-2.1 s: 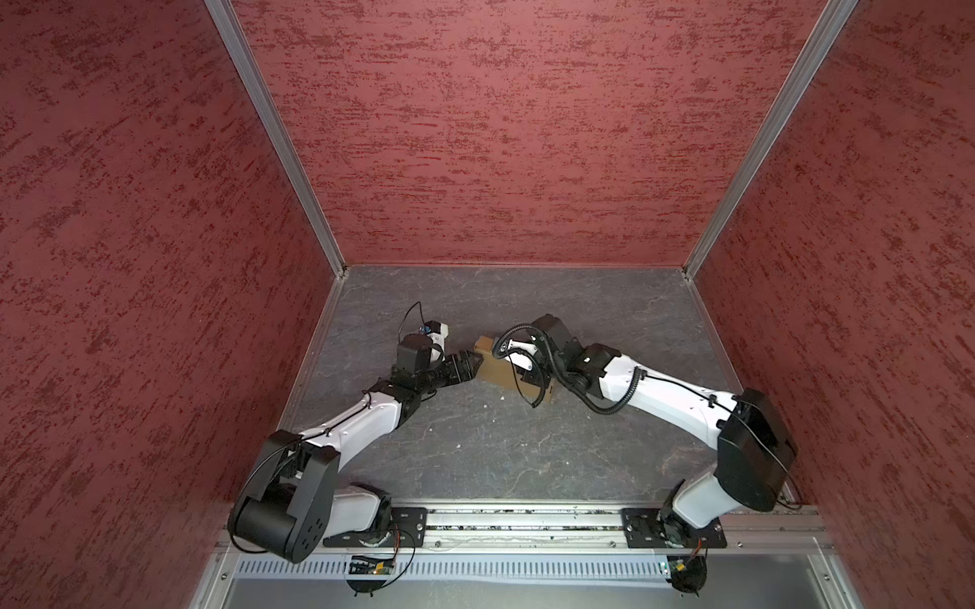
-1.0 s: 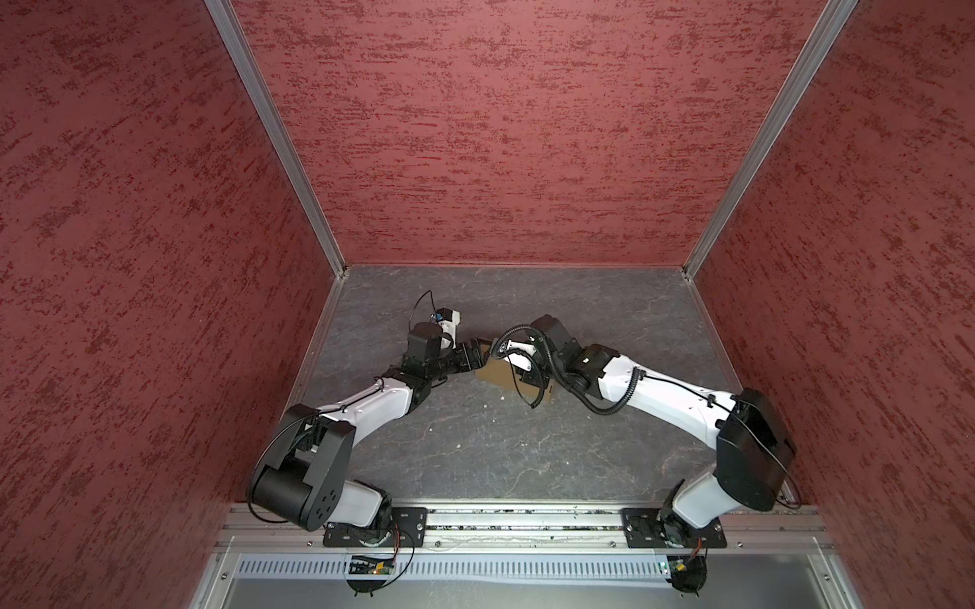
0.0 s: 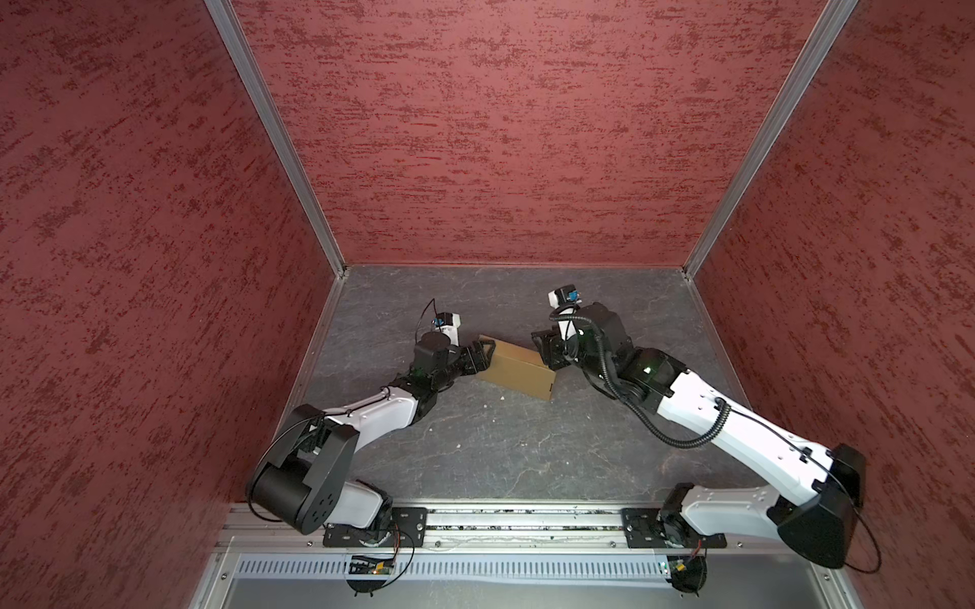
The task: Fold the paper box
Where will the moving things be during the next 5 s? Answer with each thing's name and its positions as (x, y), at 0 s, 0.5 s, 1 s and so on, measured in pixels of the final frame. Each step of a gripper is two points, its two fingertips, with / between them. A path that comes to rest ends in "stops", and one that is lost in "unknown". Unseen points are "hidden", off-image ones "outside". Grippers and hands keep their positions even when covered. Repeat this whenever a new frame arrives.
robot's left gripper: (470, 349)/(493, 345) (470, 349)/(494, 345) (470, 349)/(494, 345) (470, 350)/(495, 345) (472, 348)/(497, 343) (471, 348)/(495, 342) (468, 350)/(491, 344) (464, 358)/(488, 351) (461, 359)/(485, 352) (452, 349)/(471, 341) (464, 350)/(475, 344)
robot's right gripper: (534, 334)/(553, 328) (552, 351)/(568, 357) (549, 359)/(561, 366) (553, 367)/(560, 371) (554, 367)/(559, 370) (554, 366)/(556, 367) (553, 356)/(556, 357) (551, 352)/(563, 356) (549, 340)/(562, 344) (547, 345)/(560, 348) (545, 347)/(557, 351)

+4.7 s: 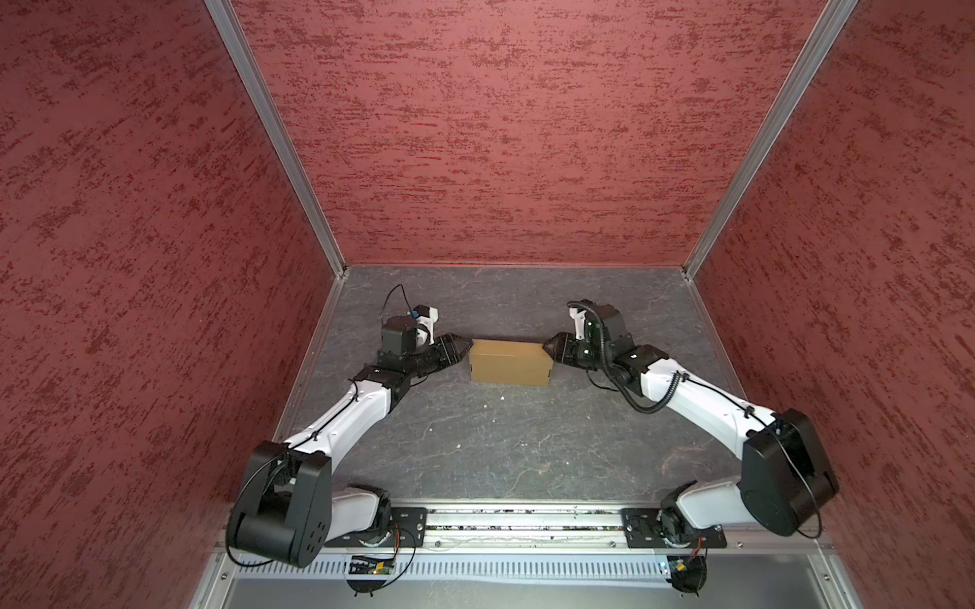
robot's left gripper: (458, 348)/(471, 342) (466, 349)/(475, 344) (469, 342)/(475, 340) (470, 338)/(474, 336) (469, 341)/(475, 339) (471, 349)/(477, 347) (471, 354)/(478, 352) (468, 372)/(478, 368) (460, 397)/(472, 391) (451, 385)/(459, 380) (458, 377)/(464, 374)
robot's right gripper: (545, 345)/(558, 349) (544, 348)/(555, 351) (546, 343)/(551, 345) (547, 340)/(551, 341) (547, 343)/(552, 344) (549, 350)/(555, 351) (549, 358)/(557, 359) (548, 371)/(560, 372) (552, 385)/(566, 387) (565, 382)/(569, 383) (558, 375)/(561, 376)

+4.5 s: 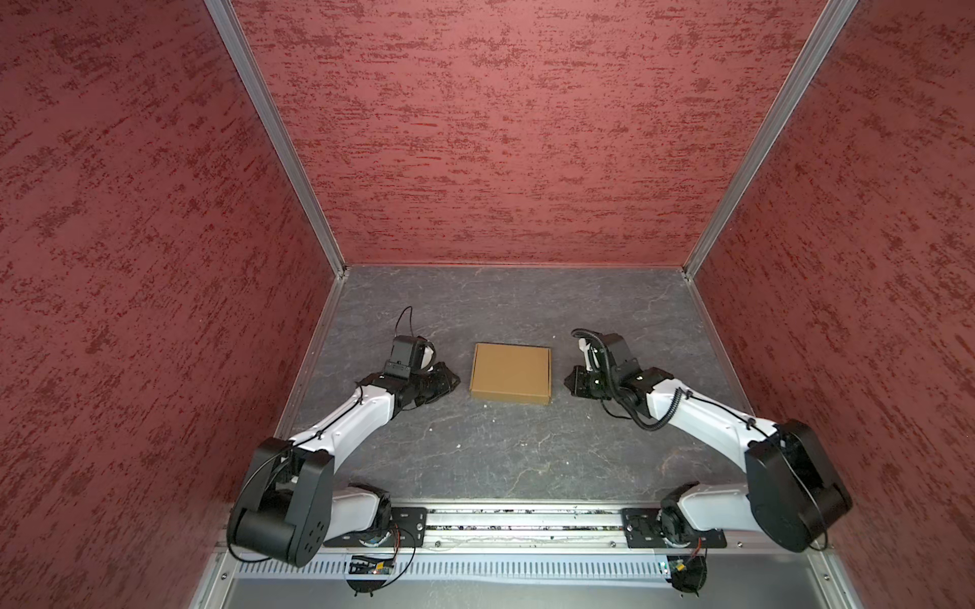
robot's left gripper: (451, 385)/(459, 380) (458, 377)/(464, 374) (469, 369)/(475, 367) (471, 367)/(479, 364) (457, 359)/(476, 352) (412, 366)/(446, 353) (374, 370)/(412, 357) (353, 369)/(392, 357) (361, 359)/(396, 349) (373, 344)/(407, 340) (385, 337)/(419, 336)
robot's right gripper: (565, 382)/(569, 383) (558, 375)/(561, 376) (552, 365)/(556, 366) (556, 361)/(560, 361) (574, 351)/(585, 352) (590, 356)/(615, 359) (595, 356)/(629, 361) (600, 359)/(634, 363) (605, 353)/(641, 358) (615, 353)/(652, 360) (630, 345)/(670, 353)

